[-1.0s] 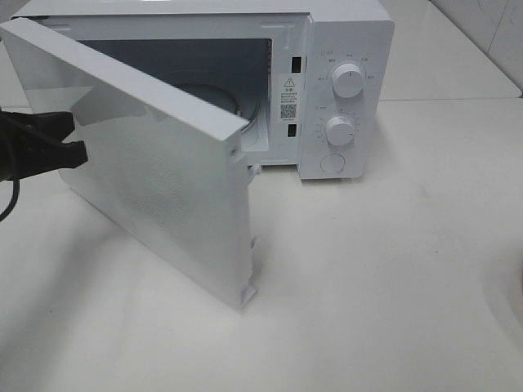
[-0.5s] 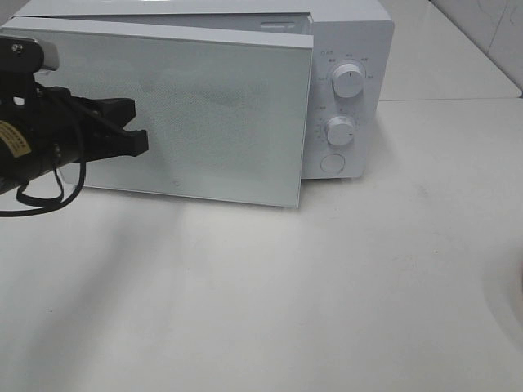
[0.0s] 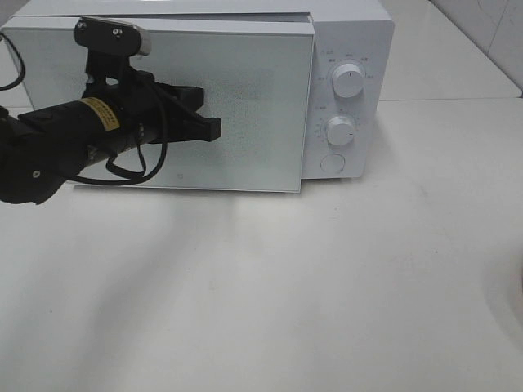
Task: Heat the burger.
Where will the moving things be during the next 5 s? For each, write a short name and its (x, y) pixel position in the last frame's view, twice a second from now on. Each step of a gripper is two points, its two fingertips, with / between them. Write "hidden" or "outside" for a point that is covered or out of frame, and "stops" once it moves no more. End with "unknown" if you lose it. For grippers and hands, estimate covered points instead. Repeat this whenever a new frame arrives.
black robot gripper: (202, 97)/(220, 128) (261, 95)/(280, 125) (277, 86)/(300, 113) (284, 117)/(296, 145) (288, 136)/(294, 165) outside outside outside outside outside outside

